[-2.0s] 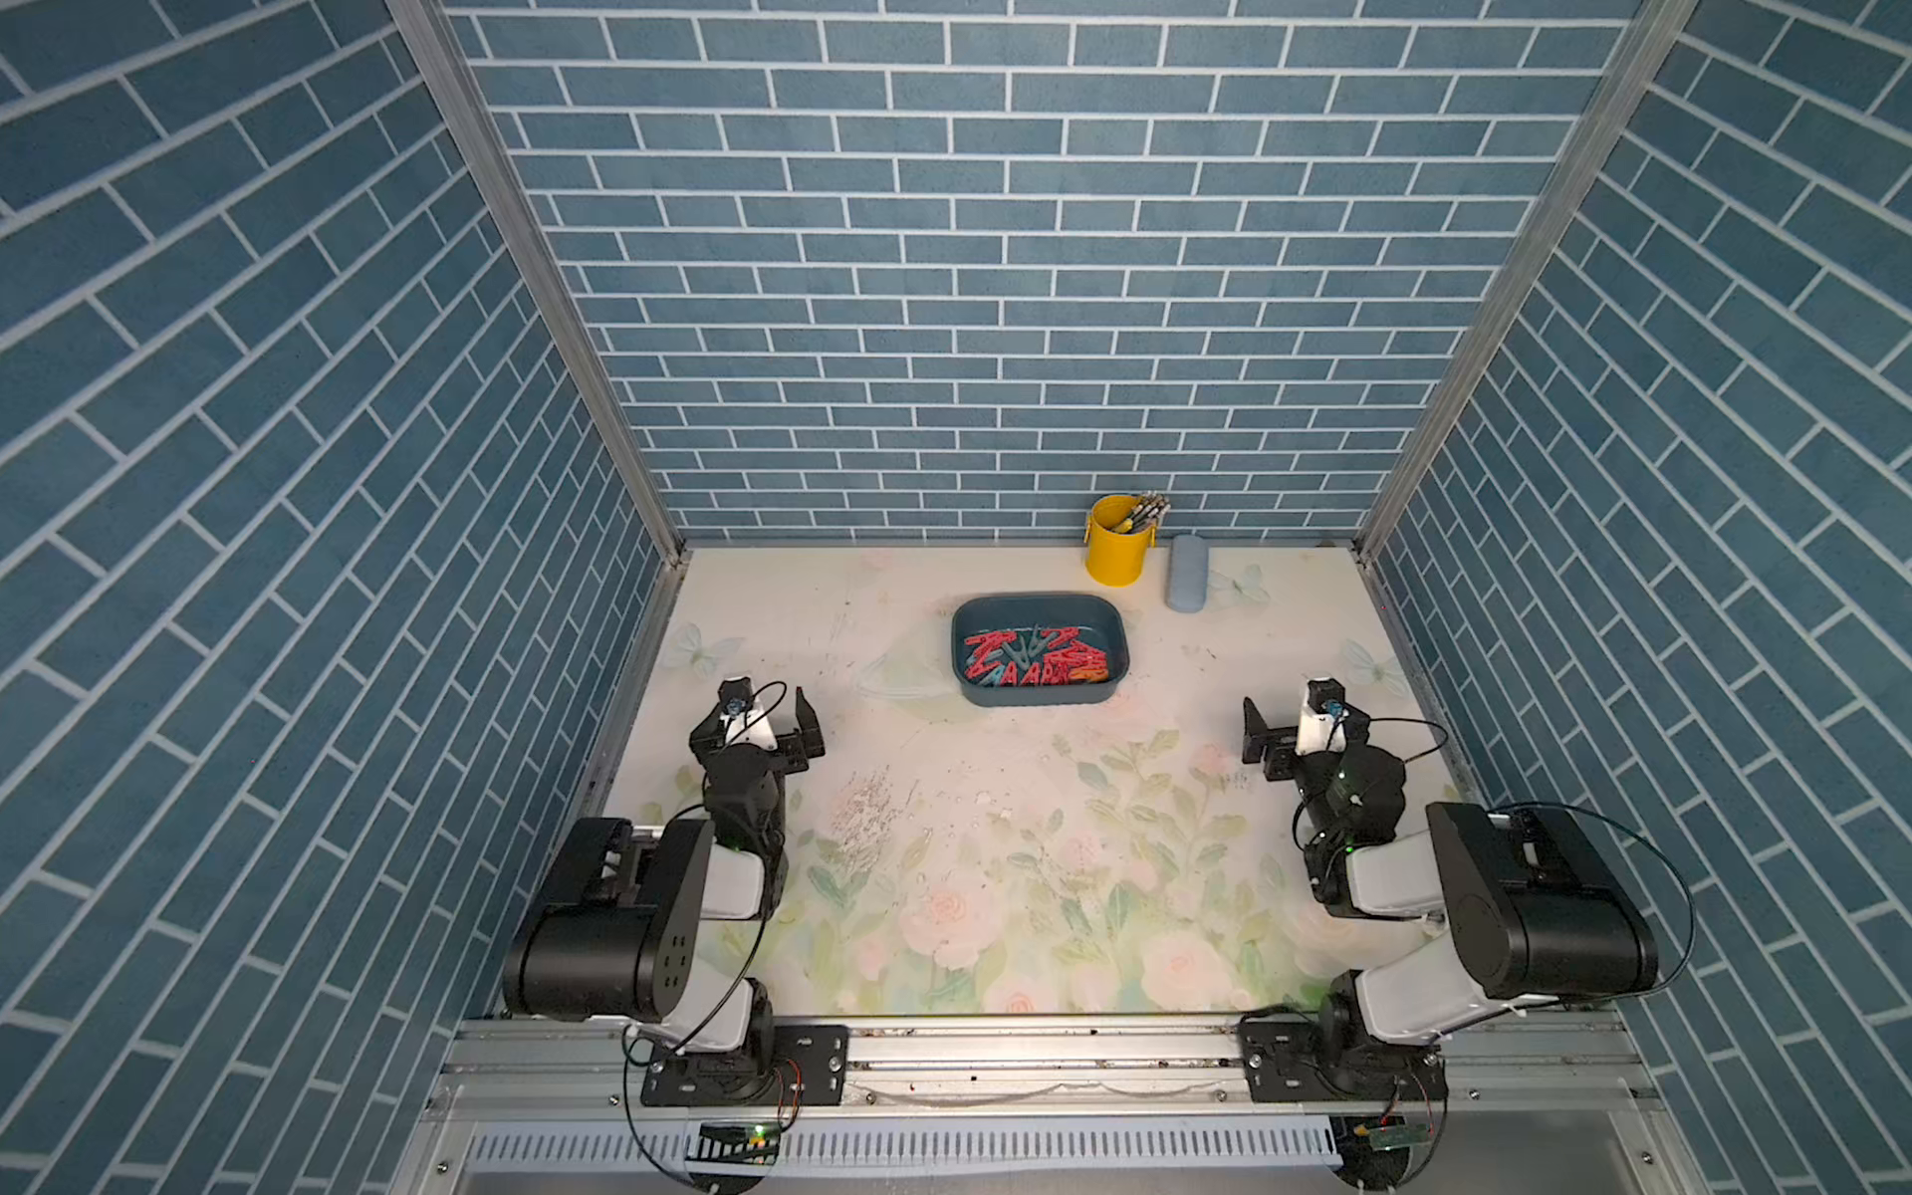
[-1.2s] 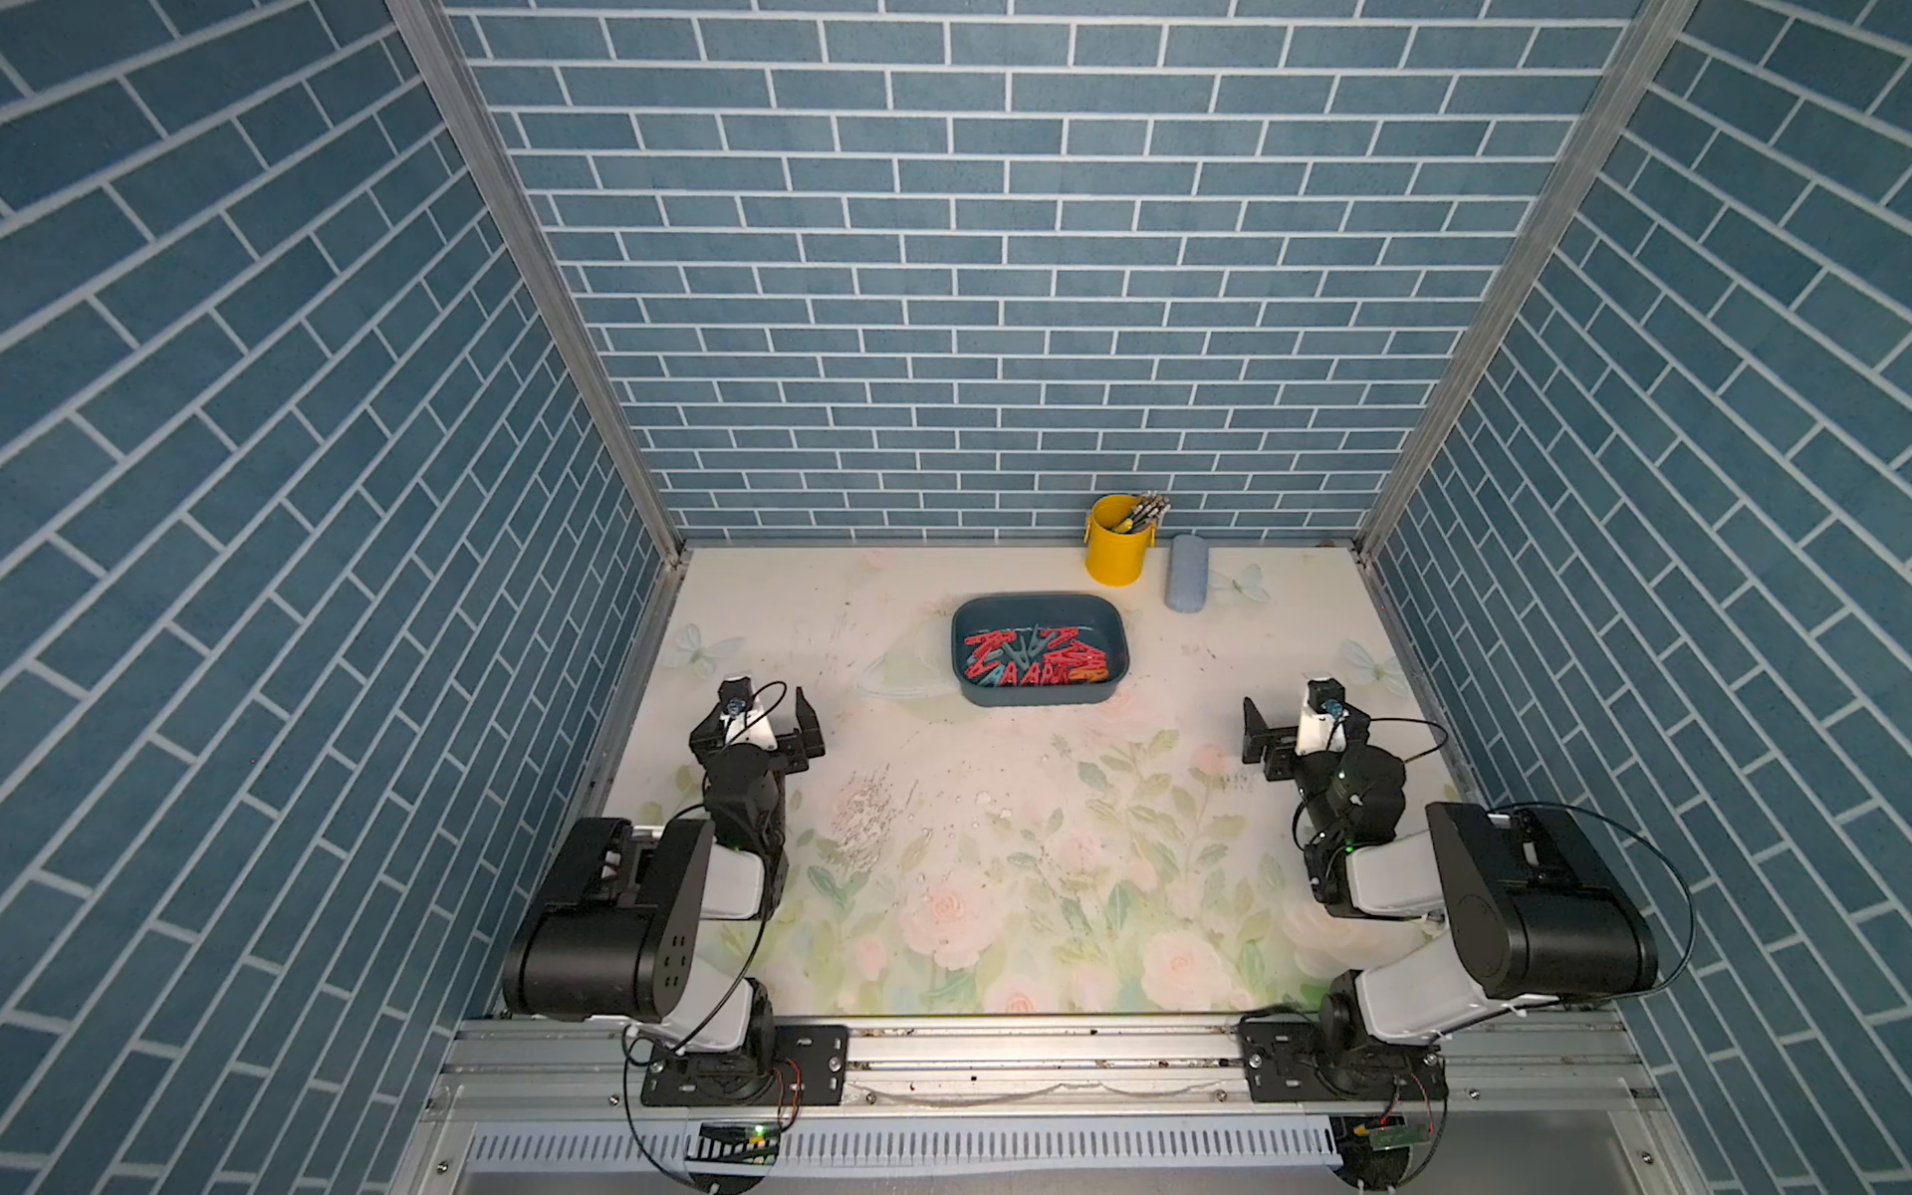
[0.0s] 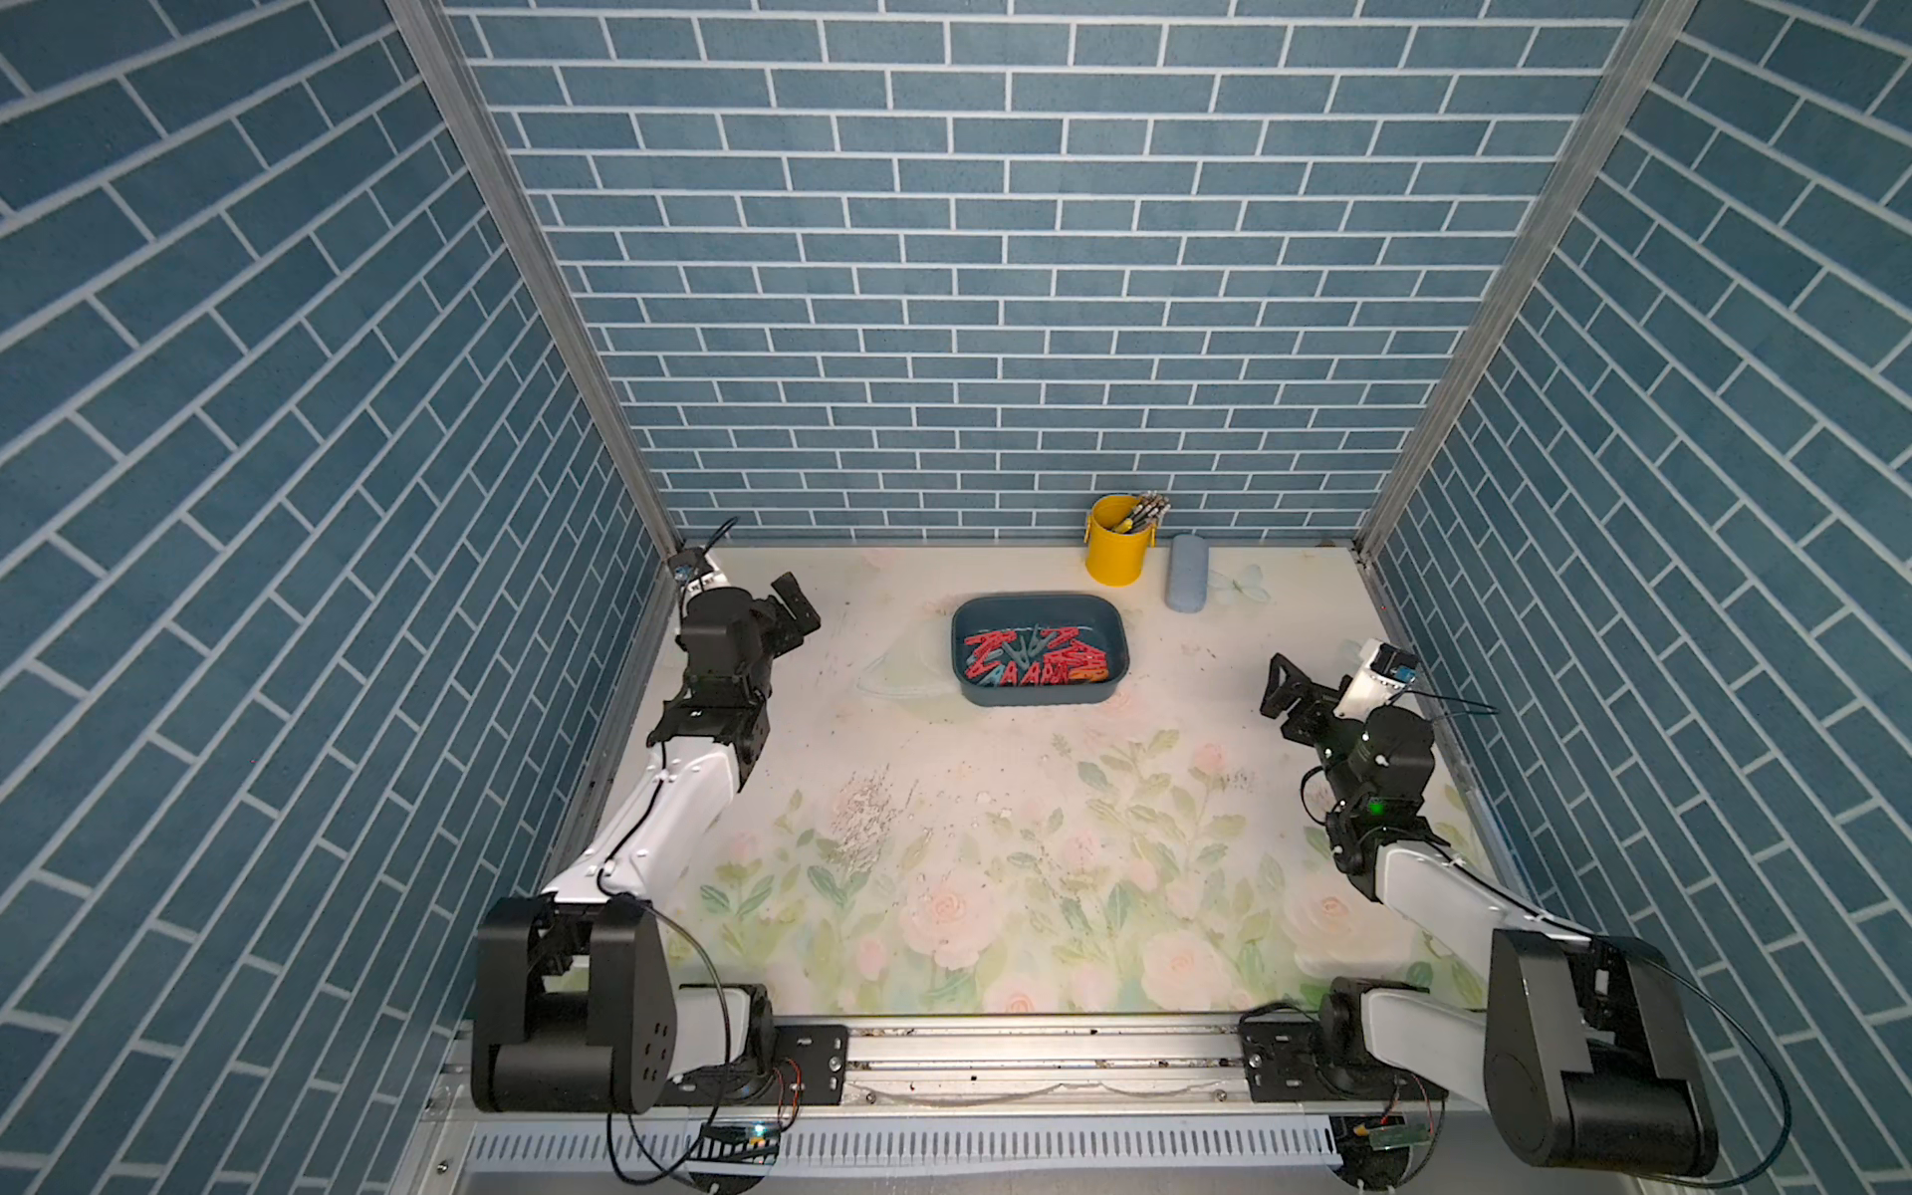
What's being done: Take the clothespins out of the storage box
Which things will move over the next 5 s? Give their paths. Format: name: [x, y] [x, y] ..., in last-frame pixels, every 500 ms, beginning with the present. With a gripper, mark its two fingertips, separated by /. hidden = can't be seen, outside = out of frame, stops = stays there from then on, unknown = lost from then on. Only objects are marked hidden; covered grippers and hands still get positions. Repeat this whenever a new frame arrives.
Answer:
dark teal storage box: [1040, 648] [1040, 648] [1040, 651] [1040, 654] [1037, 721] stops
red clothespin: [986, 660] [986, 660] [986, 663] [986, 666] [980, 733] stops
teal clothespin: [1034, 642] [1034, 642] [1034, 645] [1034, 648] [1031, 712] stops
teal clothespin: [1013, 651] [1013, 651] [1013, 654] [1013, 657] [1010, 721] stops
red clothespin: [1064, 636] [1064, 636] [1064, 639] [1064, 642] [1061, 706] stops
robot's left gripper: [725, 613]/[793, 579] [877, 625]/[937, 610] [949, 632]/[973, 630] [955, 641]/[960, 641] [945, 706]/[949, 706] [925, 718]/[979, 715] [926, 699]/[993, 702] [984, 715]/[1008, 722] [983, 721]/[1005, 729] stops
robot's right gripper: [1276, 658]/[1340, 680] [1214, 630]/[1274, 644] [1184, 638]/[1248, 648] [1170, 645]/[1234, 652] [1138, 642]/[1202, 644] [1098, 666]/[1161, 659] stops

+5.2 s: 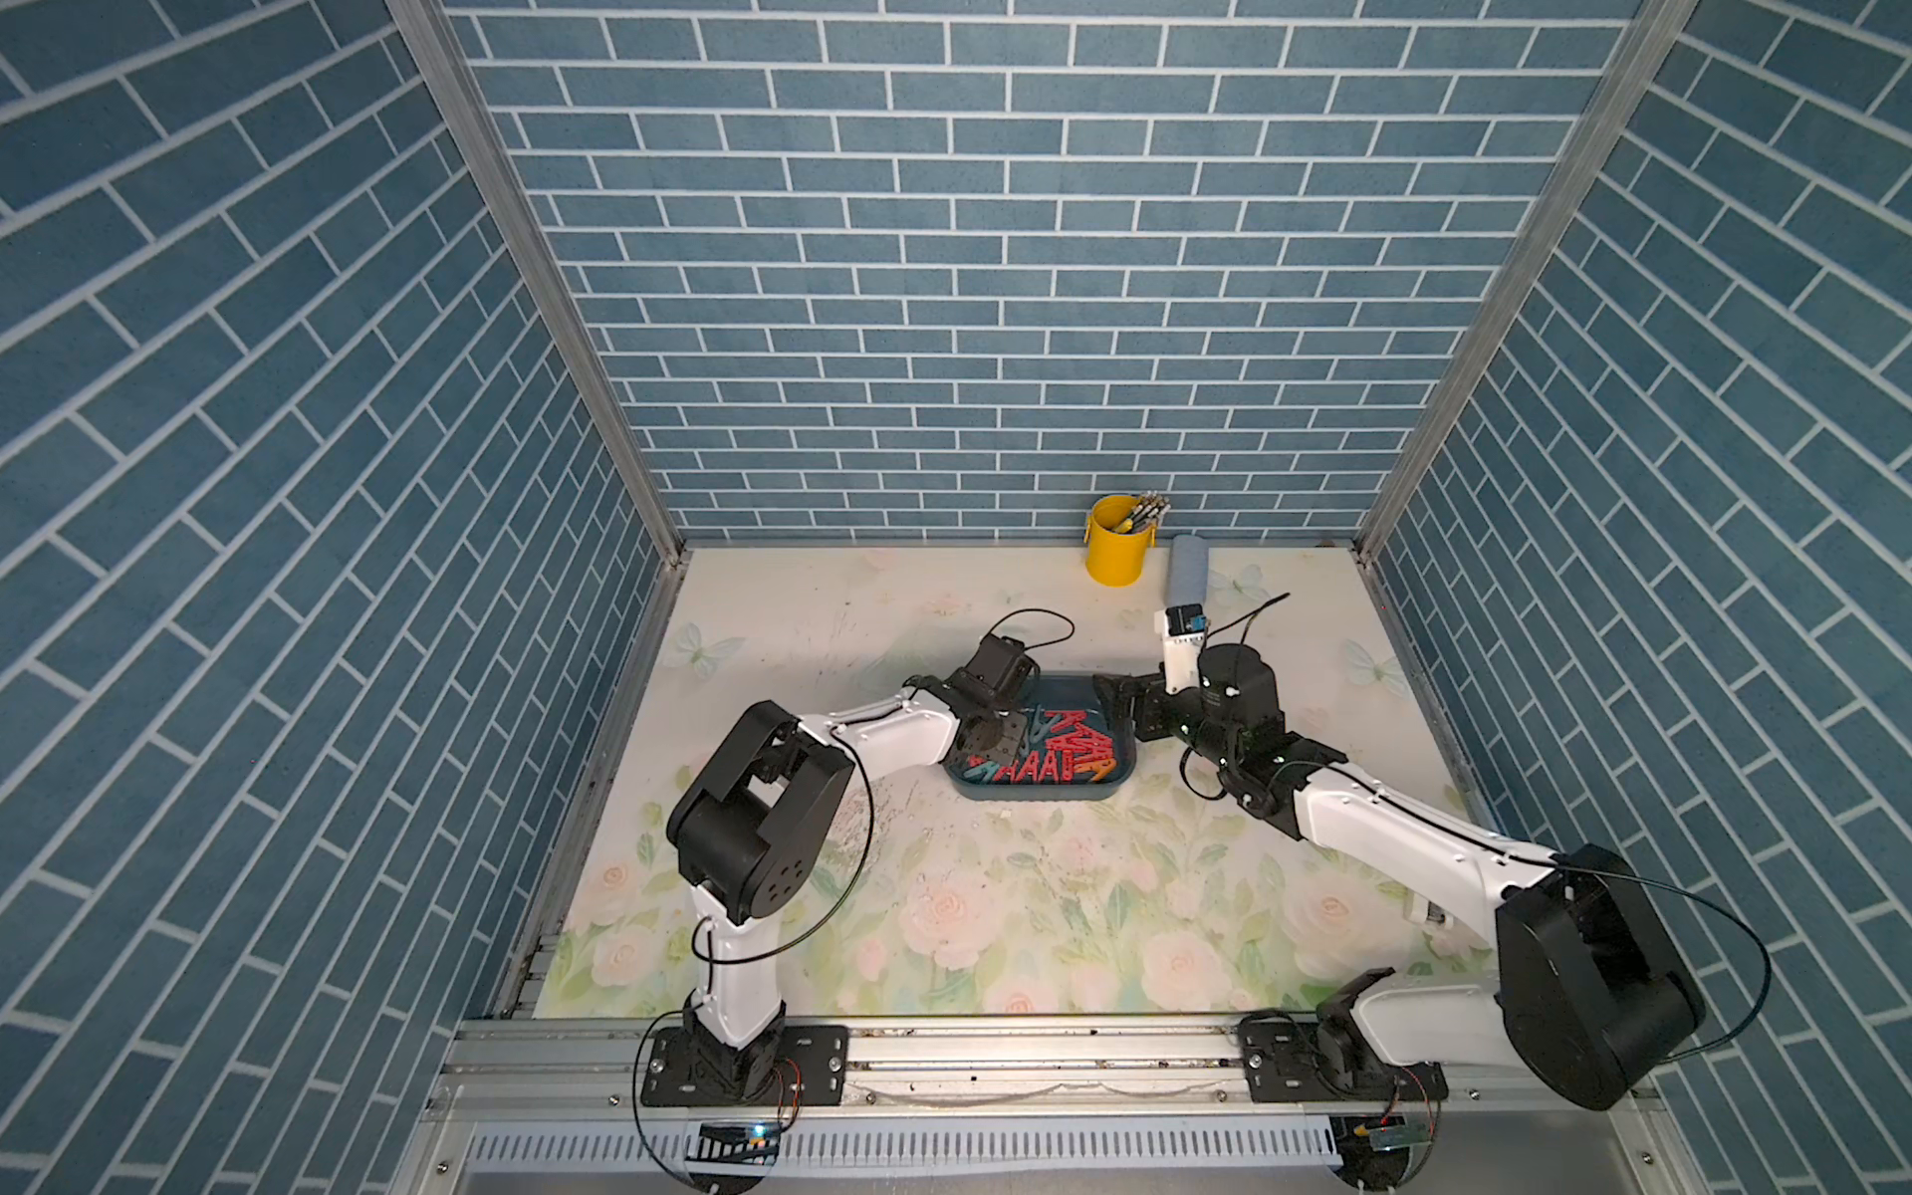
red clothespin: [983, 741] hidden hidden hidden hidden hidden [998, 836] stops
robot's left gripper: [993, 730]/[998, 731] [990, 723]/[994, 724] [974, 804]/[979, 804] [995, 847]/[999, 846] [1000, 850]/[1022, 845] [978, 818]/[1049, 804] [919, 736]/[990, 714] [889, 706]/[957, 686] stops
robot's right gripper: [1093, 680]/[1157, 669] [1083, 686]/[1146, 673] [1067, 709]/[1129, 693] [1063, 718]/[1127, 703] [1068, 723]/[1133, 709] [1061, 714]/[1126, 700] [1049, 693]/[1116, 681] [1040, 698]/[1075, 695] [1044, 704]/[1056, 704] stops

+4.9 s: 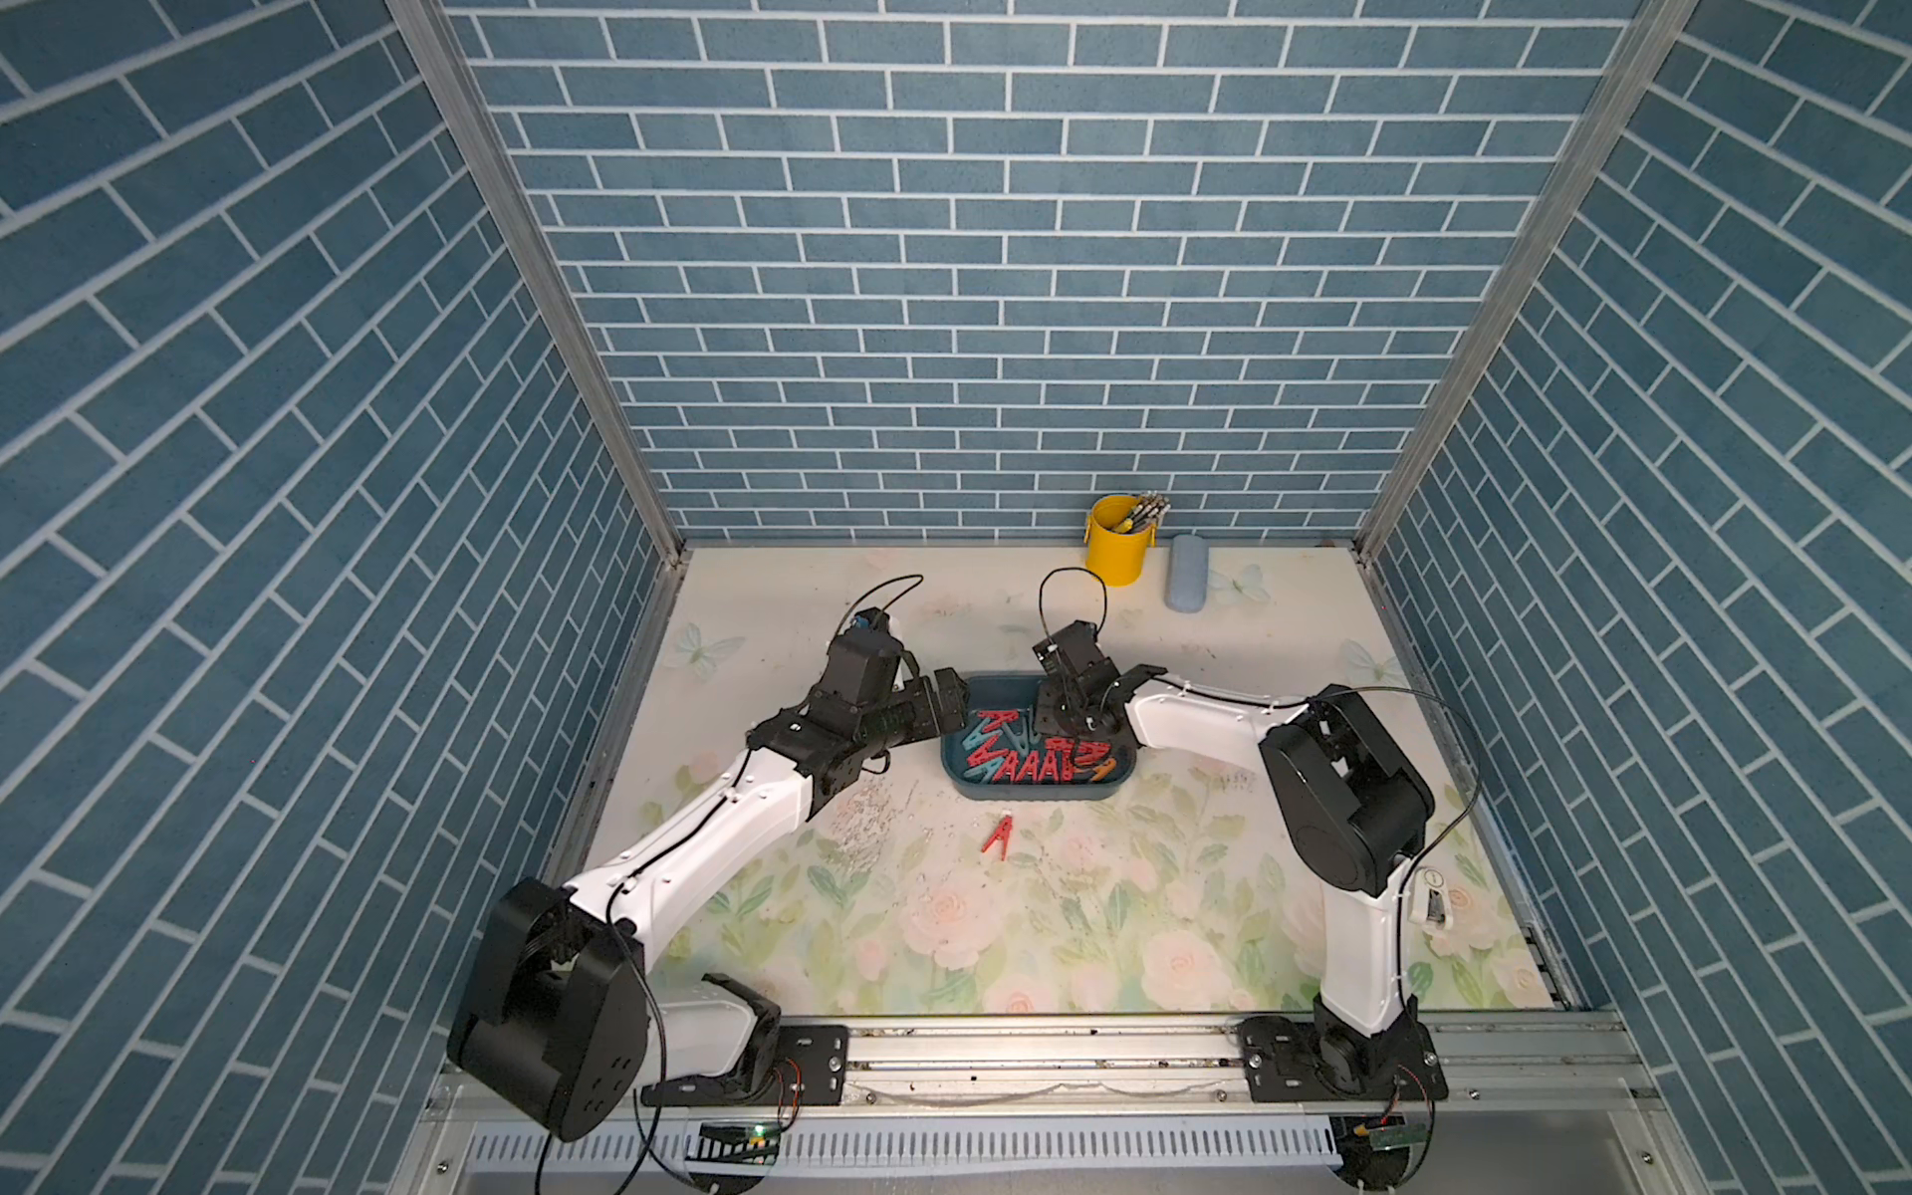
teal clothespin: [1037, 726] [1037, 726] [1037, 726] [1038, 723] [1046, 723] [1046, 771] hidden hidden [1046, 842] stops
robot's left gripper: [901, 707]/[967, 690] [900, 706]/[967, 690] [899, 706]/[966, 690] [898, 705]/[965, 689] [899, 705]/[966, 690] [898, 703]/[965, 691] [893, 702]/[961, 691] [888, 711]/[957, 699] [893, 717]/[960, 706] [949, 719]/[993, 711] [1003, 730]/[1021, 726]
robot's right gripper: [1045, 711]/[1063, 714] [1040, 701]/[1057, 704] [1037, 709]/[1052, 712] [1038, 713]/[1043, 714] [1047, 687]/[1052, 688] [1045, 768]/[1051, 768] [1051, 823]/[1057, 823] [1047, 827]/[1060, 829] [1027, 793]/[1067, 797] [1051, 737]/[1121, 743] [1076, 717]/[1146, 724]

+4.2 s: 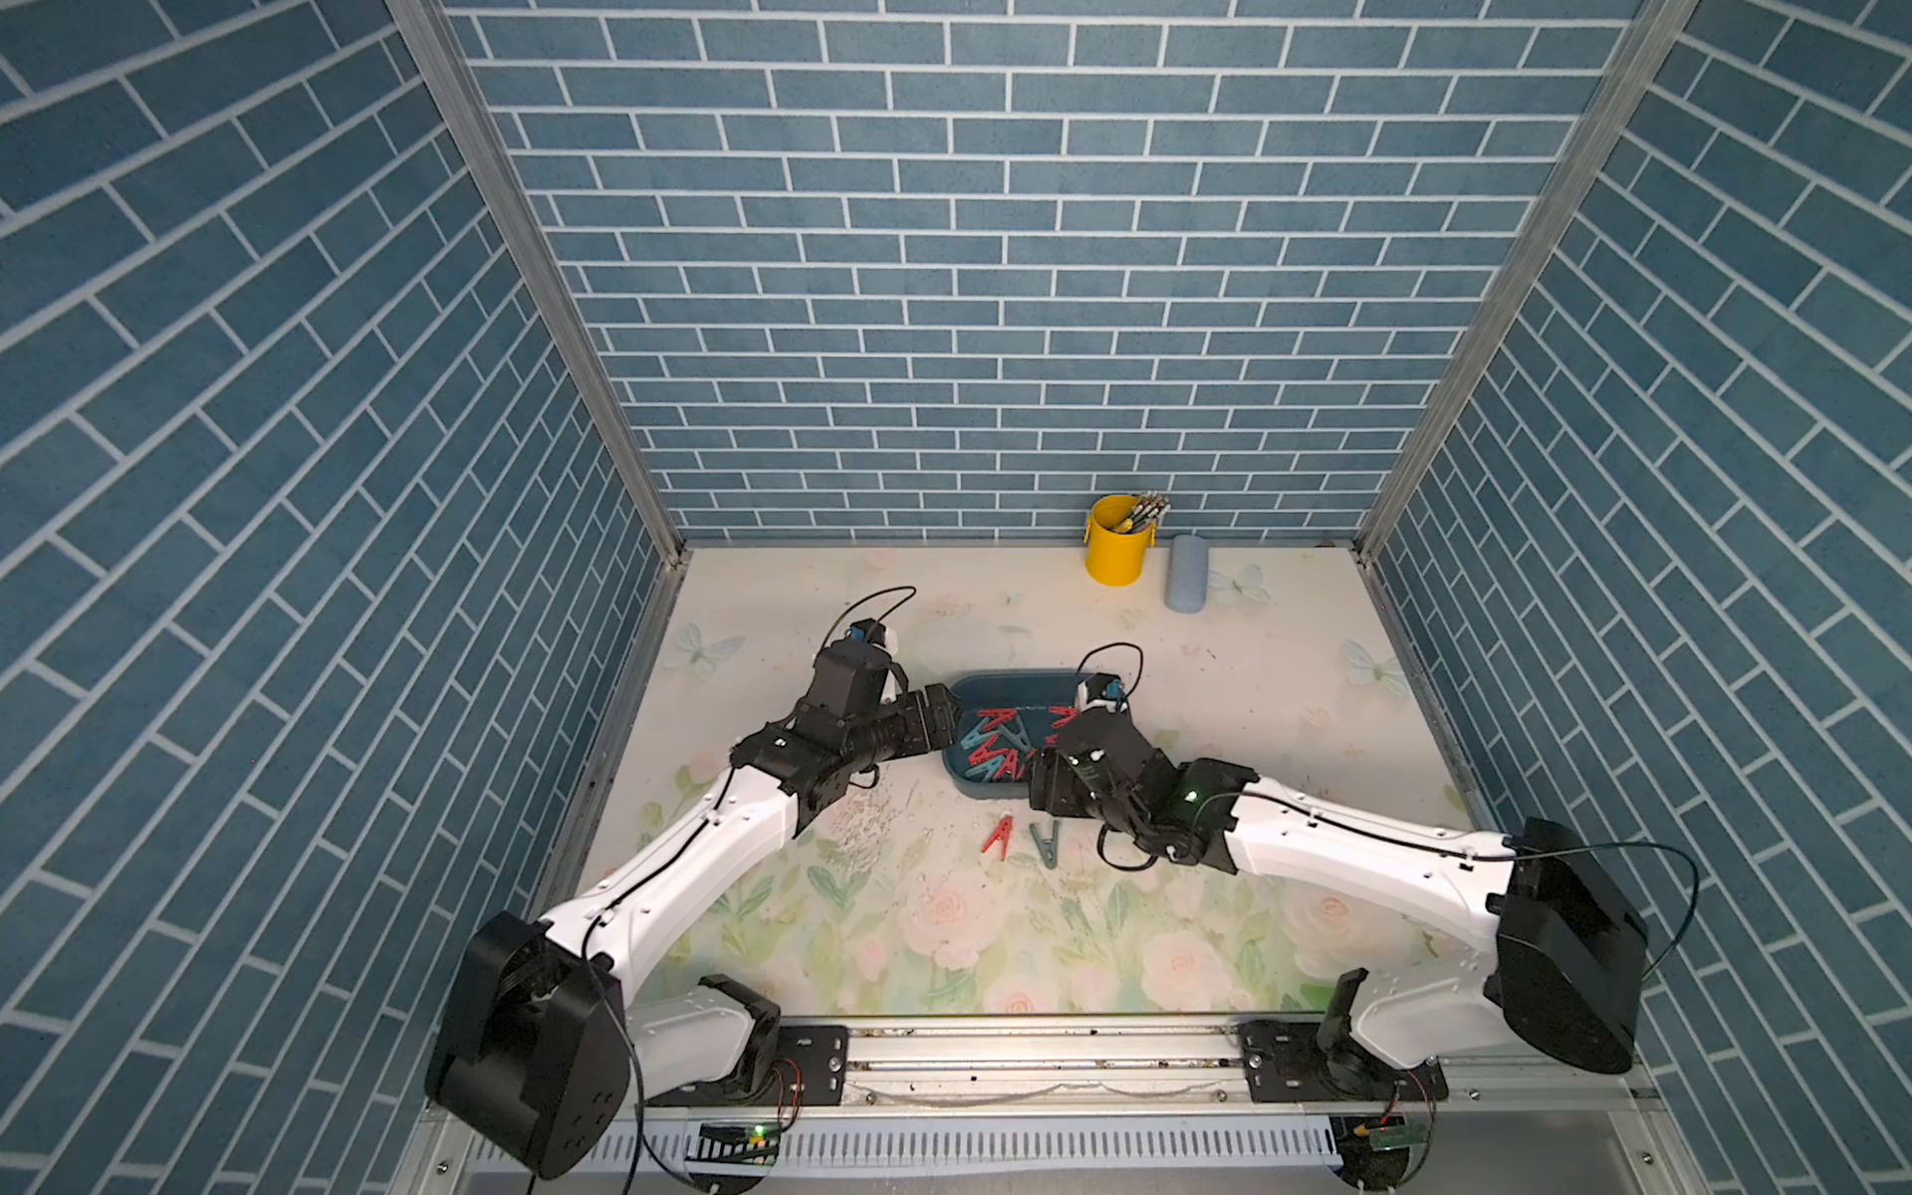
teal clothespin: [1016, 735] [1016, 735] [1016, 735] [1016, 735] [1016, 735] [1016, 735] [1013, 732] [1011, 728] [997, 739] [956, 796] [939, 843]
robot's left gripper: [901, 718]/[961, 706] [990, 718]/[1019, 713] [1004, 733]/[1019, 729] [1002, 729]/[1019, 725] [996, 726]/[1015, 721] [990, 721]/[1009, 714] [995, 722]/[1011, 716] [1000, 723]/[1005, 722] [990, 703]/[995, 701] [927, 776]/[932, 774] [919, 838]/[925, 836]
robot's right gripper: [1028, 765]/[1083, 769] [1066, 727]/[1136, 735] [1081, 715]/[1150, 723] [1086, 718]/[1155, 726] [1089, 723]/[1157, 731] [1091, 724]/[1160, 732] [1092, 727]/[1161, 735] [1089, 725]/[1157, 732] [1064, 728]/[1128, 734] [1036, 711]/[1098, 716] [1020, 713]/[1082, 717]

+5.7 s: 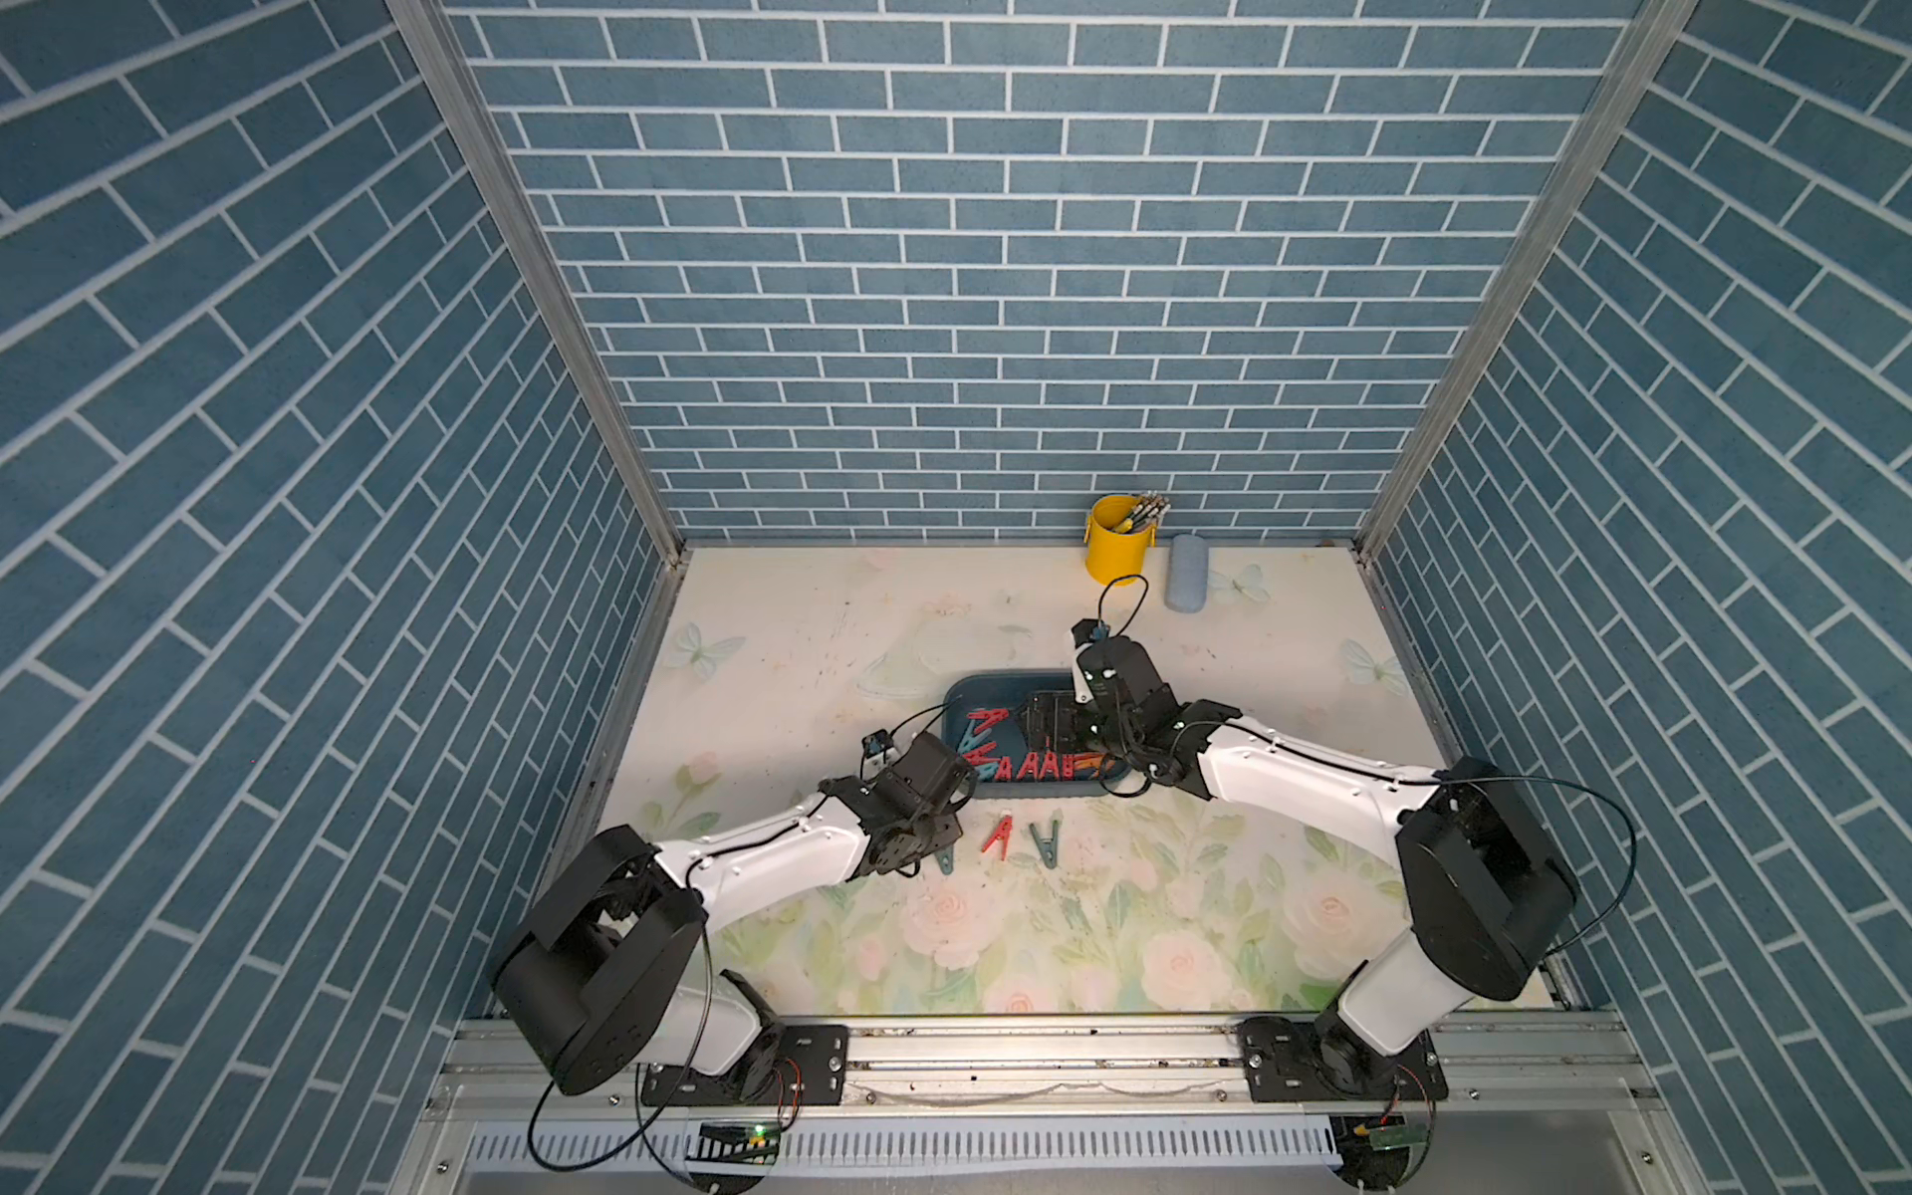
robot's left gripper: [917, 835]/[941, 823] [899, 771]/[970, 743] [885, 762]/[957, 736] [878, 758]/[950, 733] [879, 757]/[951, 731] [883, 754]/[955, 728] [890, 752]/[961, 729] stops
robot's right gripper: [1016, 714]/[1074, 712] [1022, 715]/[1053, 714] [1035, 716]/[1056, 716] [1047, 717]/[1070, 720] [1045, 715]/[1071, 720] [1046, 701]/[1070, 707] [1044, 676]/[1070, 683] [1048, 701]/[1077, 697] [1052, 698]/[1070, 693] [1061, 686]/[1065, 685] [1064, 671]/[1069, 670]

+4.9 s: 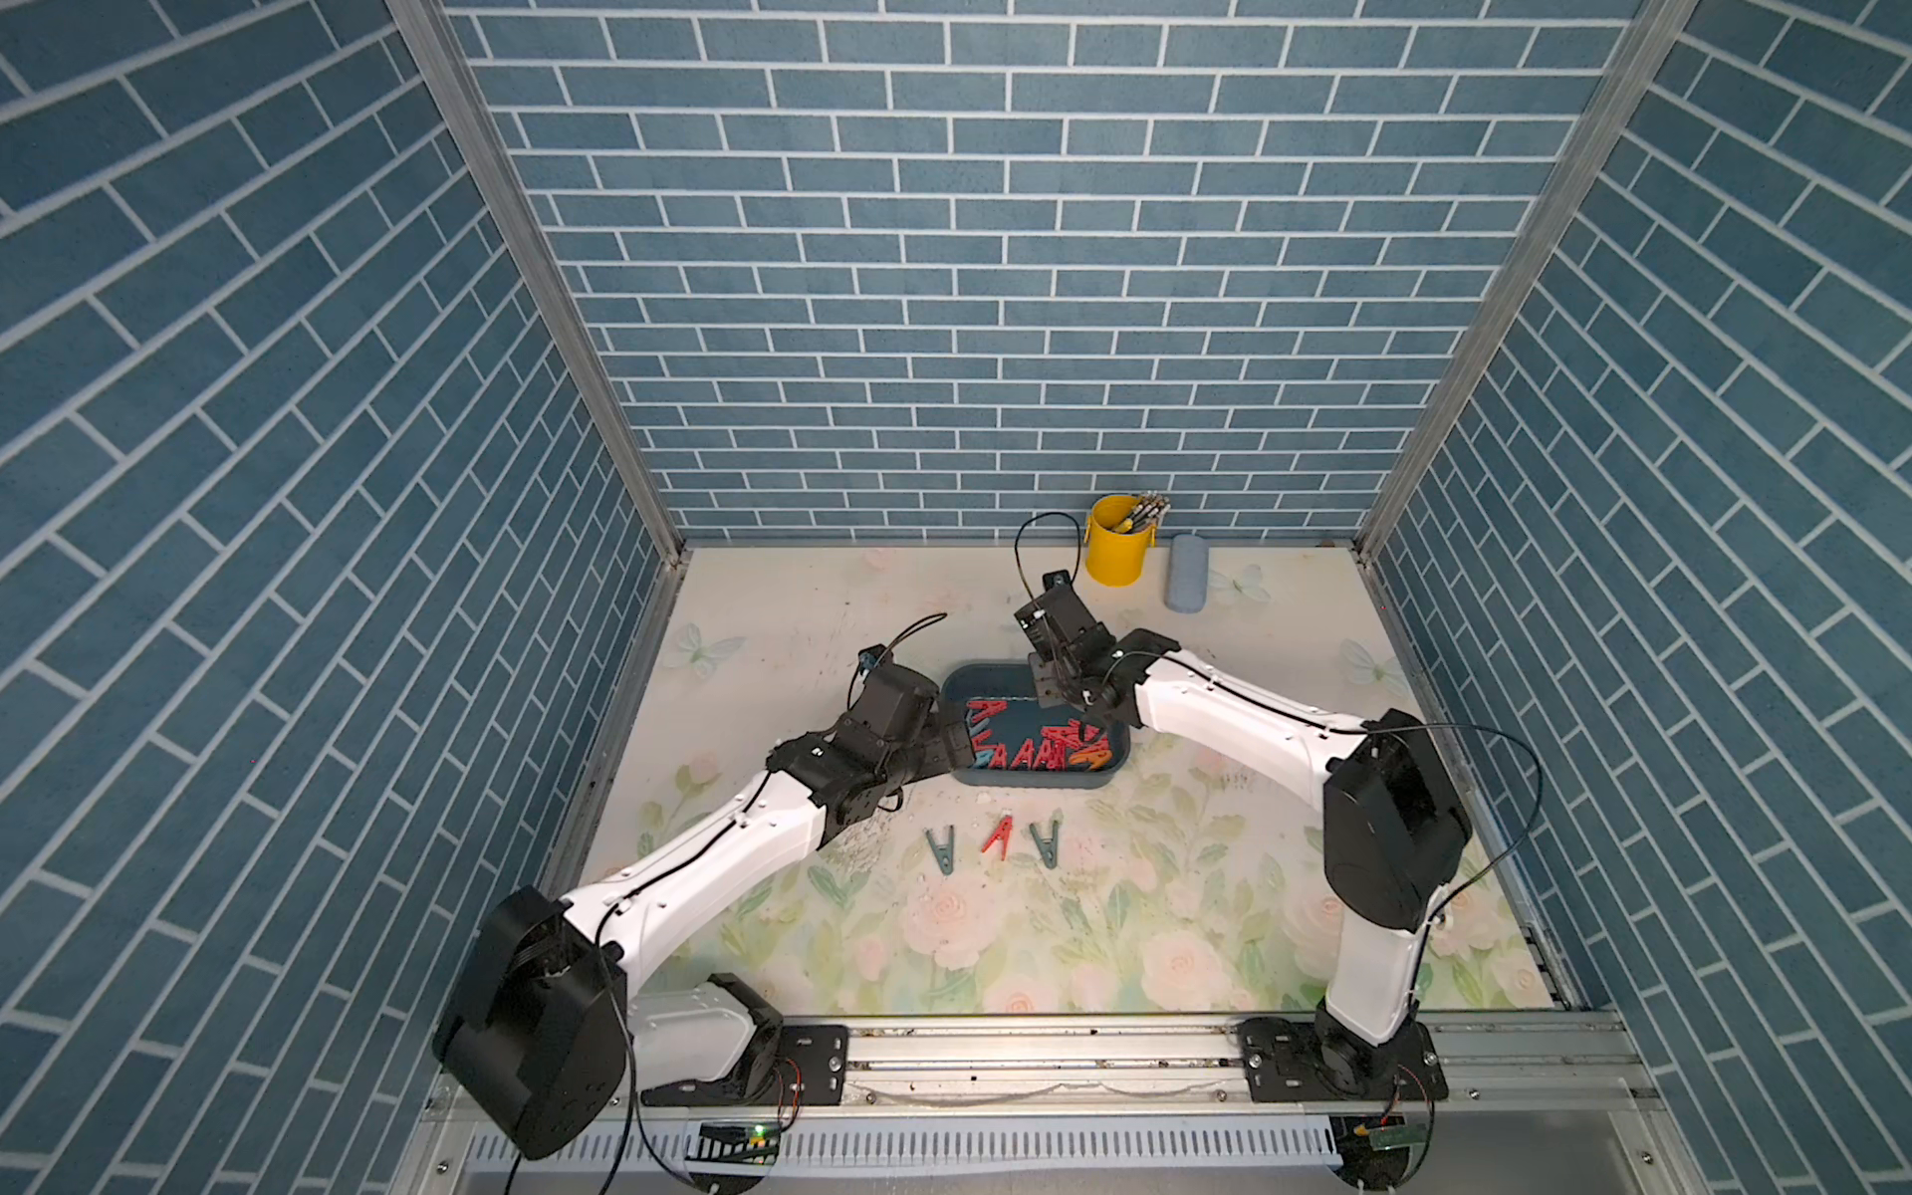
red clothespin: [1061, 711] [1096, 786] [1093, 845] stops
robot's left gripper: [895, 749]/[966, 728] [920, 722]/[991, 708] [925, 716]/[996, 704] [917, 727]/[988, 713] [928, 727]/[995, 717] [991, 706]/[1037, 710] [1033, 713]/[1069, 728] [1041, 707]/[1075, 724] [1012, 701]/[1045, 714] [1009, 707]/[1045, 706] [1012, 729]/[1046, 721]
robot's right gripper: [1061, 663]/[1066, 662] [1091, 758]/[1096, 757] [1093, 826]/[1097, 826] [1080, 824]/[1096, 825] [1072, 771]/[1116, 773] [1082, 717]/[1149, 724] [1098, 702]/[1164, 714] stops

